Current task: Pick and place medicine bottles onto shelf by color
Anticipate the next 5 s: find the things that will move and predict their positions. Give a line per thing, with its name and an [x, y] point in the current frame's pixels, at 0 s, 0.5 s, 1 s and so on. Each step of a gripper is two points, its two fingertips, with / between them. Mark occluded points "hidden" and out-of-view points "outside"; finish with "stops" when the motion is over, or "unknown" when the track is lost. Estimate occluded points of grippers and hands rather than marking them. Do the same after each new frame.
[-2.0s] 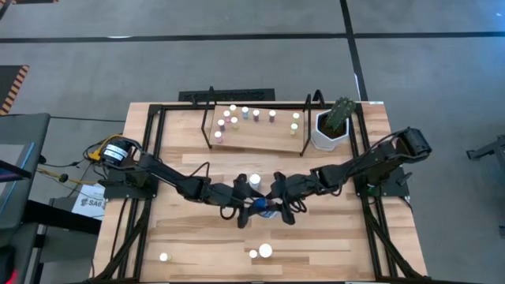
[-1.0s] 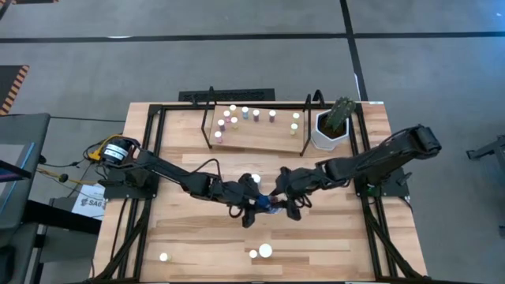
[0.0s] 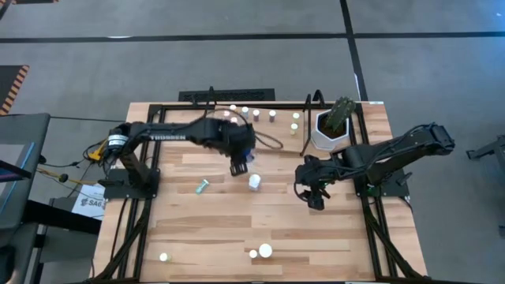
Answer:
blue-lidded jar: [245, 154] [240, 136] [235, 133] stops
robot's left gripper: [243, 150]/[245, 159] [237, 134]/[240, 141] [232, 133]/[235, 141] [232, 131]/[234, 139] [230, 126]/[234, 137] [233, 124]/[237, 136] [220, 162]/[222, 176] [210, 180]/[215, 195] [197, 196]/[204, 210] stops
robot's right gripper: [298, 197]/[297, 184] [298, 197]/[297, 184] [298, 197]/[298, 184] [298, 197]/[297, 184] [298, 197]/[297, 184] [297, 197]/[297, 184] [287, 199]/[286, 186] [272, 182]/[272, 171] [256, 181]/[253, 169] stops

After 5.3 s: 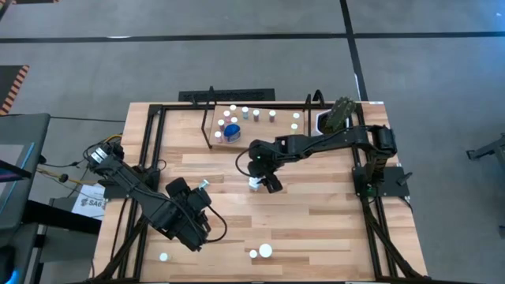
white medicine bottle: [254, 182] [254, 182] [254, 182] [254, 182] [254, 182] [255, 182] [258, 159] [260, 130] [262, 126] stops
robot's left gripper: [196, 196]/[203, 209] [197, 196]/[205, 209] [198, 196]/[205, 209] [198, 195]/[205, 209] [198, 195]/[205, 208] [198, 194]/[205, 208] [198, 192]/[205, 206] [199, 181]/[207, 194] [205, 159]/[212, 172] [203, 155]/[209, 169] [202, 155]/[208, 169]
robot's right gripper: [258, 184]/[253, 172] [257, 186]/[252, 171] [258, 186]/[252, 171] [257, 187]/[251, 173] [256, 189]/[250, 176] [256, 186]/[253, 179] [260, 168]/[258, 159] [257, 130]/[262, 123] [259, 127]/[264, 120] [263, 126]/[269, 119] [262, 127]/[269, 119]

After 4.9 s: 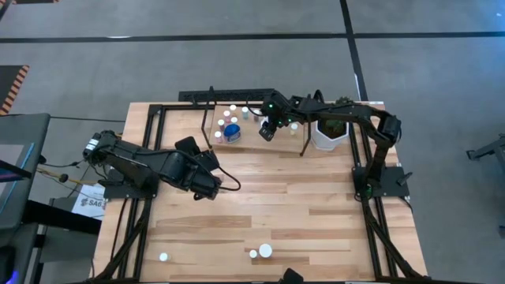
robot's left gripper: [202, 155]/[208, 169] [202, 155]/[208, 169] [204, 161]/[208, 176] [200, 177]/[204, 192] [200, 202]/[203, 218] [195, 215]/[198, 232] stops
robot's right gripper: [263, 127]/[269, 119] [264, 127]/[270, 118] [275, 160]/[277, 148] [271, 213]/[270, 198] [266, 261]/[263, 244] [262, 265]/[259, 248] [263, 259]/[261, 243] [264, 258]/[262, 242] [265, 261]/[263, 245] [265, 259]/[264, 247] [264, 240]/[263, 227]

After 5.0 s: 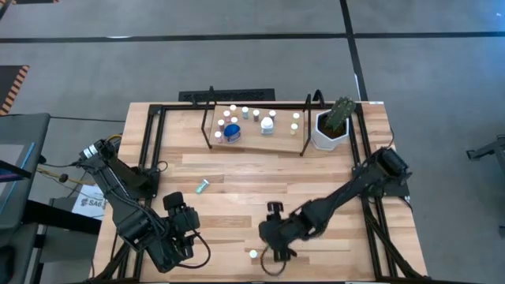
robot's left gripper: [195, 215]/[199, 232] [199, 209]/[204, 225] [206, 194]/[212, 209] [209, 183]/[216, 197] stops
robot's right gripper: [264, 240]/[263, 227] [259, 175]/[260, 162] [272, 147]/[276, 137] [278, 133]/[284, 124] [277, 126]/[283, 118] [278, 125]/[284, 117] [279, 127]/[285, 119] [278, 130]/[283, 121] [278, 130]/[282, 121] [277, 131]/[283, 120] [280, 120]/[285, 109]

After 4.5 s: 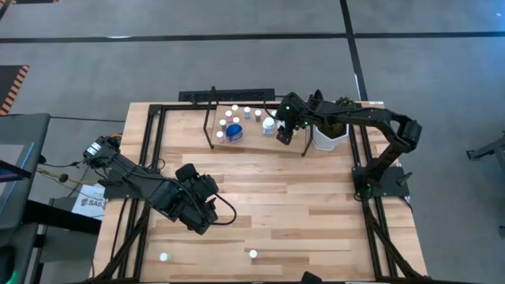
robot's left gripper: [208, 183]/[215, 197] [208, 183]/[215, 197] [208, 183]/[215, 197] [209, 186]/[215, 200] [179, 227]/[187, 240] [158, 252]/[168, 262] [160, 252]/[170, 260] [163, 255]/[167, 258] [179, 245]/[183, 249] [221, 207]/[225, 211] [235, 167]/[238, 171]
robot's right gripper: [277, 131]/[283, 120] [280, 120]/[285, 109] [276, 145]/[280, 134] [272, 196]/[272, 181] [278, 226]/[281, 210] [274, 235]/[277, 220] [274, 234]/[277, 219] [273, 233]/[277, 218] [278, 220]/[281, 205] [290, 184]/[293, 170] [293, 184]/[299, 171]

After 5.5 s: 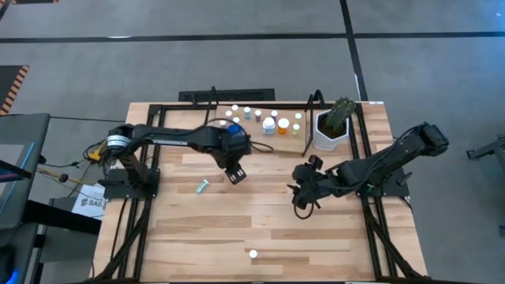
robot's left gripper: [232, 166]/[235, 170] [232, 166]/[235, 170] [233, 162]/[236, 166] [228, 156]/[232, 164] [204, 160]/[209, 170] [187, 167]/[196, 174] stops
robot's right gripper: [288, 186]/[293, 173] [286, 182]/[291, 169] [284, 177]/[290, 164] [284, 177]/[290, 165] [274, 171]/[279, 159] [245, 167]/[247, 154] [230, 167]/[233, 155] [230, 165]/[234, 154] [227, 168]/[231, 157] [229, 167]/[232, 159] [230, 163]/[232, 158]

